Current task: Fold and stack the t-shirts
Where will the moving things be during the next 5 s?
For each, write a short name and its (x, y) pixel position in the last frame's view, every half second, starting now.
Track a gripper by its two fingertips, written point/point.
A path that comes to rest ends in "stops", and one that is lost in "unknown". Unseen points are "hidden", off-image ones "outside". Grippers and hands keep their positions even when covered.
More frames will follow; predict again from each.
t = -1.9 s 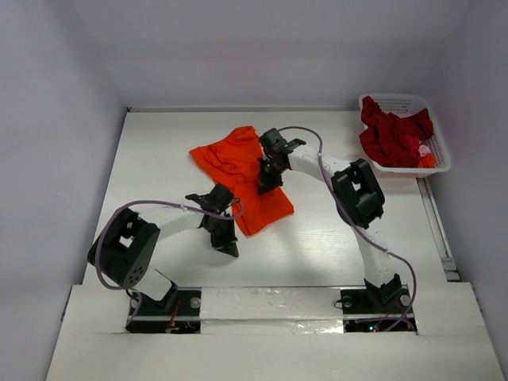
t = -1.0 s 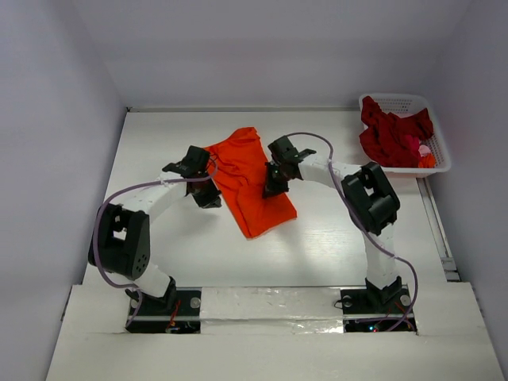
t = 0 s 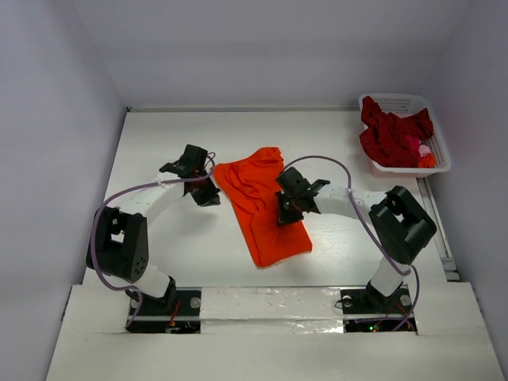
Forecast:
orange t-shirt: (265, 205) (259, 212) (256, 216) stops
robot's left gripper: (218, 202)/(219, 202) (218, 203)/(219, 203) (217, 205)/(218, 204) (216, 206)/(217, 205) (216, 206)/(217, 205) (198, 184)/(208, 175) (206, 177)/(212, 171) (209, 180)/(215, 174) (210, 181)/(215, 176) (210, 180)/(215, 175) (210, 172)/(215, 167)
robot's right gripper: (278, 225)/(278, 225) (271, 235)/(271, 235) (267, 238)/(267, 238) (267, 239)/(267, 239) (267, 236)/(269, 235) (284, 162)/(305, 163) (279, 151)/(296, 154) (278, 161)/(294, 164) (274, 162)/(288, 166) (271, 160)/(284, 164) (271, 161)/(282, 166)

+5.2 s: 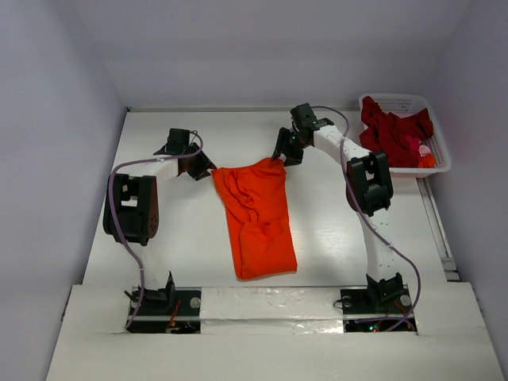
orange t-shirt: (256, 217) (256, 217) (256, 217) (256, 217) (256, 217) (255, 213) (255, 203) (252, 193) stops
robot's left gripper: (210, 173)/(215, 168) (210, 172)/(215, 168) (213, 173)/(216, 169) (210, 178)/(217, 171) (212, 177)/(214, 175) (213, 175)/(214, 174) (213, 159)/(214, 158) (214, 144)/(215, 143) (214, 146)/(215, 146) (212, 145)/(213, 144) (211, 150)/(212, 150)
robot's right gripper: (271, 161)/(282, 166) (277, 169)/(277, 169) (277, 169)/(277, 169) (277, 169)/(277, 169) (277, 169)/(277, 169) (278, 170)/(278, 170) (275, 151)/(275, 151) (282, 151)/(282, 151) (282, 147)/(282, 147) (285, 159)/(285, 159) (287, 155)/(287, 155)

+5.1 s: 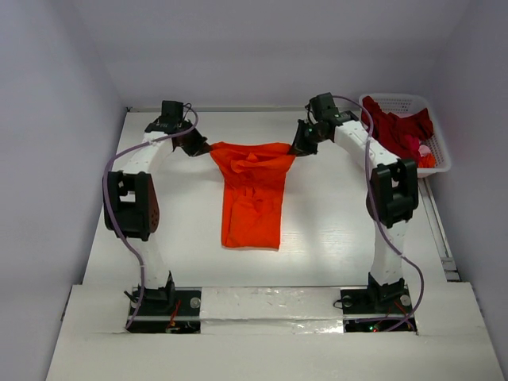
orange t-shirt: (252, 192) (250, 197) (251, 207) (252, 215) (255, 223) (256, 228) stops
robot's left gripper: (211, 150)/(212, 149) (208, 152)/(209, 151) (206, 170)/(207, 169) (206, 192)/(207, 191) (207, 223)/(208, 222) (206, 238)/(208, 237) (203, 232)/(205, 232) (225, 211)/(226, 210) (243, 203)/(244, 203) (248, 210)/(249, 209) (251, 211)/(252, 211)
robot's right gripper: (287, 156)/(287, 156) (276, 174)/(276, 174) (289, 201)/(289, 201) (290, 211)/(290, 211) (293, 234)/(293, 234) (287, 248)/(299, 246) (298, 244)/(298, 244) (277, 231)/(277, 231) (269, 224)/(269, 224) (265, 226)/(265, 226) (265, 238)/(265, 238)

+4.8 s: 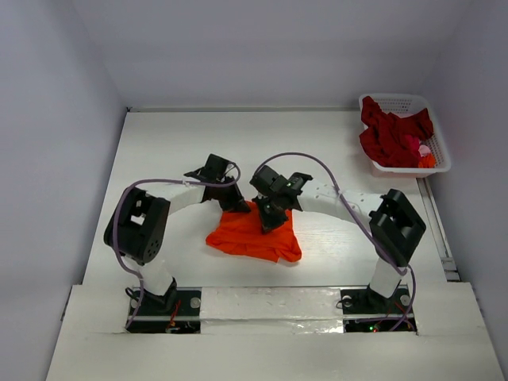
orange t-shirt: (256, 230) (257, 229) (261, 221) (261, 221) (261, 219) (261, 216) (260, 214) (260, 214) (260, 214) (258, 213) (255, 211)
robot's left gripper: (249, 210)/(250, 210) (255, 208)/(256, 207) (262, 198)/(263, 198) (262, 198)/(263, 197) (262, 197)/(263, 197) (261, 193)/(262, 193) (258, 192)/(259, 191) (258, 192)/(259, 191) (258, 191)/(259, 191) (257, 191)/(258, 190) (253, 190)/(254, 189)
robot's right gripper: (263, 233)/(263, 233) (264, 245)/(264, 245) (266, 250)/(266, 250) (276, 221)/(276, 221) (280, 228)/(280, 228) (275, 243)/(275, 243) (278, 237)/(278, 237) (282, 222)/(282, 222) (284, 231)/(284, 231) (278, 250)/(278, 250) (272, 235)/(272, 235)

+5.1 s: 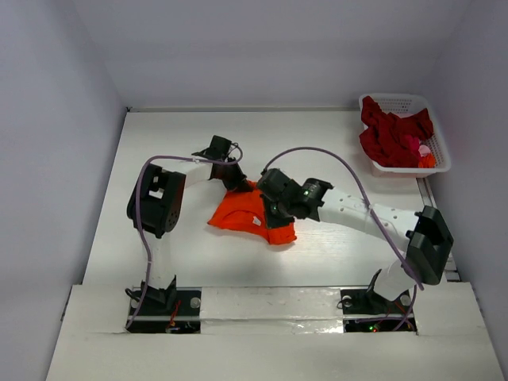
orange t-shirt: (255, 211) (255, 211) (255, 211) (257, 206) (261, 198) stops
robot's left gripper: (251, 189)/(252, 189) (248, 179)/(249, 178) (235, 188)/(236, 187) (233, 193)/(234, 192) (239, 201)/(240, 200) (241, 218)/(242, 218) (247, 224)/(248, 223) (237, 163)/(238, 162) (236, 171)/(237, 171) (242, 177)/(243, 176) (244, 176)/(245, 175)
robot's right gripper: (268, 225)/(268, 225) (269, 203)/(269, 203) (260, 203)/(260, 203) (265, 204)/(265, 204) (265, 193)/(265, 193) (267, 191)/(267, 191) (268, 186)/(268, 186) (269, 187)/(269, 187) (270, 189)/(270, 189) (270, 188)/(270, 188) (273, 176)/(273, 176)

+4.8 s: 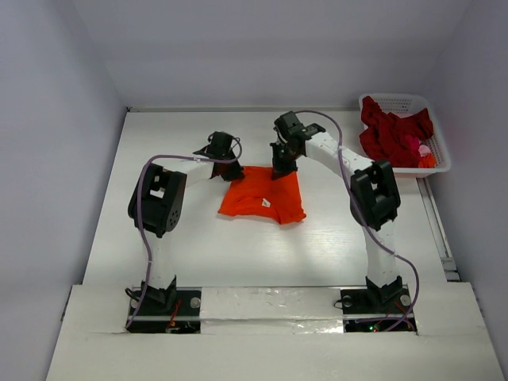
orange t-shirt: (263, 194) (262, 196) (261, 197) (265, 193) (270, 188) (272, 190) (272, 190) stops
robot's left gripper: (243, 176)/(244, 176) (244, 176)/(244, 175) (239, 175)/(240, 174) (238, 175)/(239, 175) (233, 172)/(234, 172) (235, 166)/(236, 165) (236, 165)/(237, 164) (234, 165)/(235, 165) (225, 143)/(226, 142) (179, 150)/(207, 138) (161, 161)/(189, 148)
robot's right gripper: (272, 179)/(272, 179) (274, 200)/(274, 200) (274, 211)/(274, 211) (280, 205)/(280, 205) (287, 196)/(287, 196) (288, 200)/(288, 200) (289, 201)/(289, 201) (282, 191)/(295, 192) (292, 165)/(292, 165) (318, 135)/(334, 138) (359, 146)/(387, 156)

